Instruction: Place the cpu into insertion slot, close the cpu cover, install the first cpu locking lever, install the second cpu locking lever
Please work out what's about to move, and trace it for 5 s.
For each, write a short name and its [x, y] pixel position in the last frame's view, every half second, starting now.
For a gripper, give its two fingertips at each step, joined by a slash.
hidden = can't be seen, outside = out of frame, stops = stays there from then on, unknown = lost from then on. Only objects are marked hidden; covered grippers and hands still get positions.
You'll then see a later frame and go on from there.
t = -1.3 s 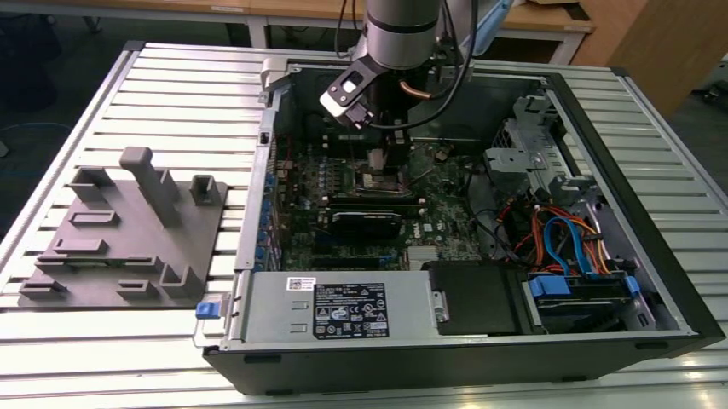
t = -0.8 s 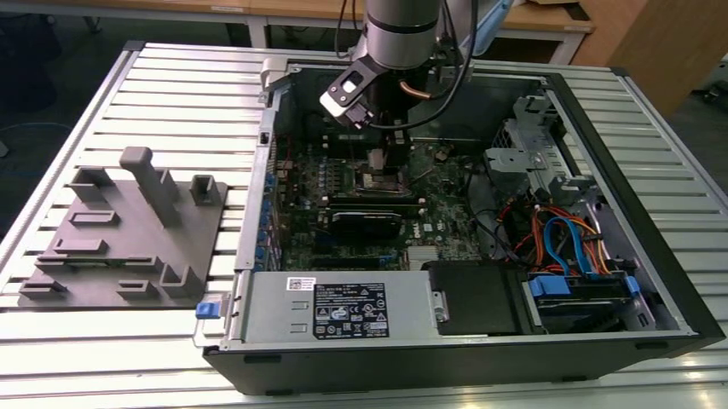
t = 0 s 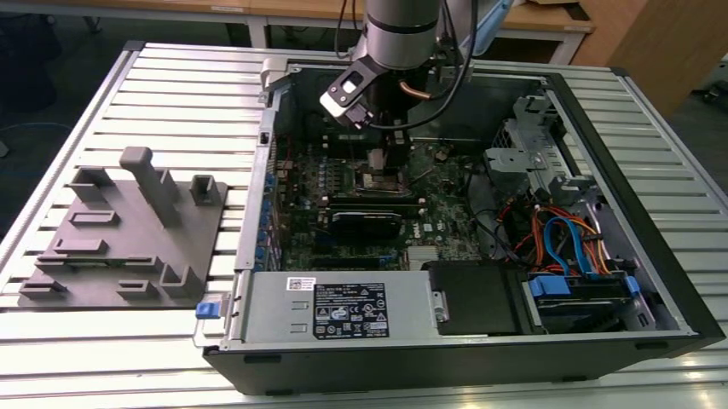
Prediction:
silver CPU chip: [383, 158] [383, 161] [382, 165] [381, 168] [380, 172] stops
gripper: [387, 180]/[384, 159] [387, 184]/[384, 163] [386, 187]/[383, 166] [385, 191]/[382, 170] [384, 193]/[381, 172] stops

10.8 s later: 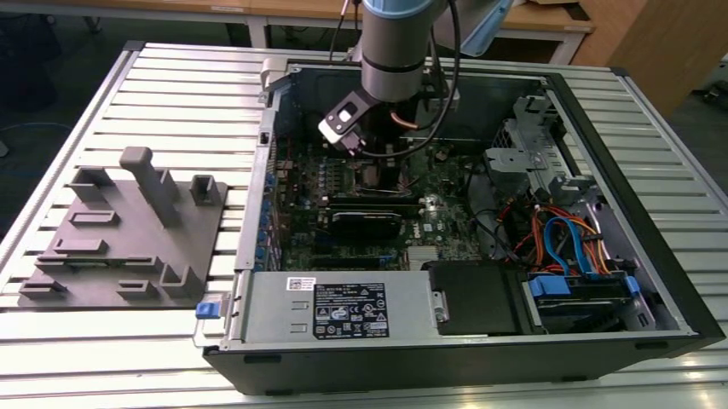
gripper: [382, 197]/[379, 173] [382, 198]/[379, 174] [382, 197]/[379, 173] [382, 195]/[379, 171] [382, 193]/[379, 169] [381, 191]/[379, 171] [380, 186]/[379, 175] stops

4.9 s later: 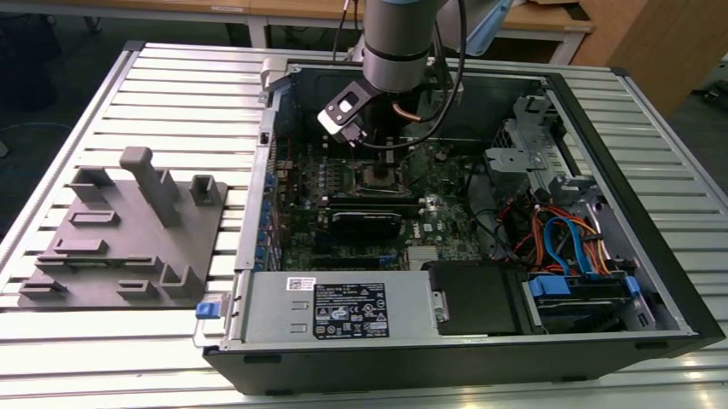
gripper: [379, 181]/[379, 180] [379, 180]/[379, 180] [380, 177]/[380, 177] [381, 173]/[380, 173] [381, 170]/[381, 170] [380, 170]/[380, 170] [380, 168]/[380, 168] [381, 163]/[381, 163] [382, 159]/[382, 159] stops

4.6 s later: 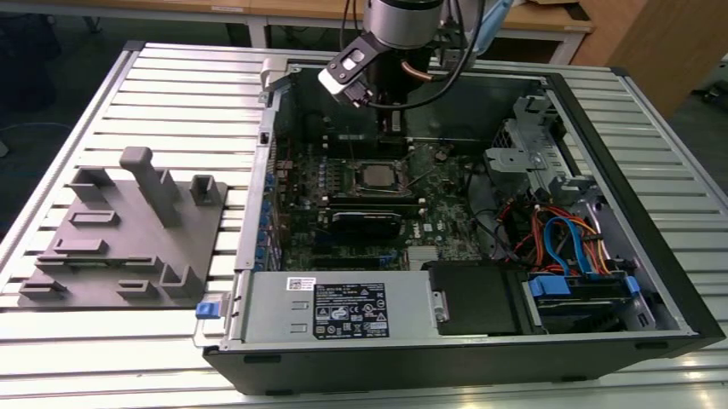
gripper: [382, 157]/[382, 157] [383, 157]/[383, 157] [388, 157]/[388, 157] [395, 157]/[395, 157] [401, 157]/[401, 157] [406, 157]/[406, 157] [409, 157]/[409, 157] stops

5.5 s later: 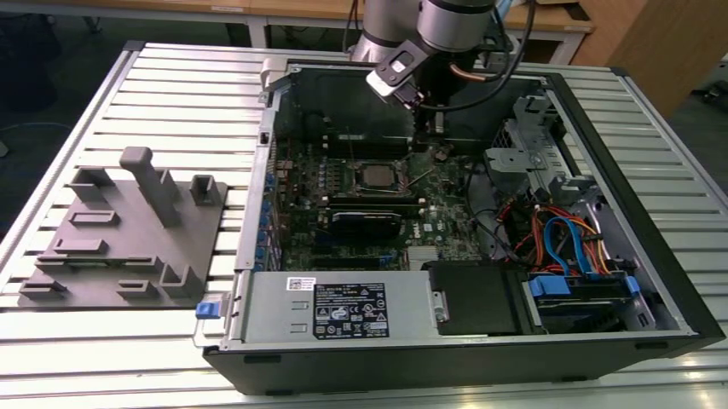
gripper: [417, 158]/[417, 157] [422, 158]/[422, 158] [428, 158]/[428, 158] [433, 158]/[432, 158] [433, 158]/[433, 158] [434, 158]/[434, 158] [435, 158]/[435, 158] [438, 159]/[438, 159] stops

